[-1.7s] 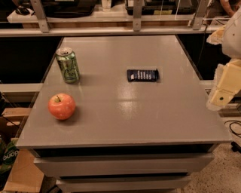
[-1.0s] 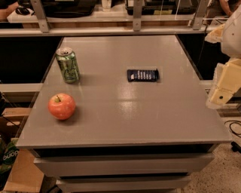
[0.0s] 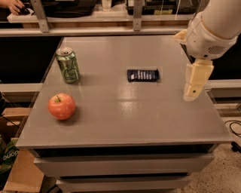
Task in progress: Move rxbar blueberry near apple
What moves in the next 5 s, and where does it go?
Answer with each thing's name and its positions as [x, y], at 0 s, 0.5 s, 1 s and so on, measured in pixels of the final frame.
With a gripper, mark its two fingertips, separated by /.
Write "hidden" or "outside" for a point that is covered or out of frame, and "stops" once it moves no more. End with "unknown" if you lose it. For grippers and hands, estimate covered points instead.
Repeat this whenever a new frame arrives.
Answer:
dark blue snack bar: [143, 75] [143, 75] [143, 75] [143, 75] [143, 75] [143, 75] [143, 75] [143, 75] [143, 75] [143, 75] [145, 80]
robot gripper: [189, 99]/[174, 38] [182, 95]/[166, 40] [175, 91]/[157, 41] [168, 89]/[150, 44] [161, 89]/[144, 47] [153, 89]/[139, 50] [148, 92]/[140, 54] [146, 95]/[141, 57] [146, 96]/[143, 60] [146, 92]/[143, 65] [145, 85]/[144, 75]

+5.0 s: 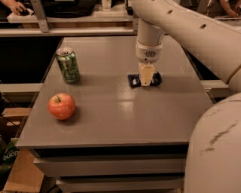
dark blue snack bar: [145, 80] [145, 80] [144, 78] [144, 76] [144, 72] [143, 70] [141, 69] [137, 70] [130, 73] [128, 74] [120, 78]
robot gripper: [145, 85]/[144, 75] [145, 85]/[144, 75] [144, 84]/[143, 74] [144, 81]/[142, 71] [144, 77]/[143, 67] [143, 75]/[142, 66] [142, 74]/[139, 65] [139, 75]/[136, 66] [133, 78]/[129, 68] [131, 79]/[127, 69] [124, 82]/[119, 73]

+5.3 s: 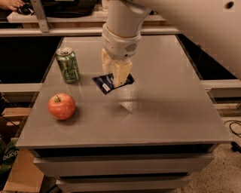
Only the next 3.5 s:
dark blue snack bar: [113, 82] [107, 91] [102, 99] [100, 103] [98, 106] [94, 108] [88, 113] [88, 112]
robot gripper: [118, 86]/[111, 76] [112, 94]/[105, 84] [107, 103]/[99, 93] [105, 107]/[96, 97] [103, 109]/[94, 99] [102, 111]/[90, 98] [102, 112]/[80, 93] [117, 118]/[69, 78]

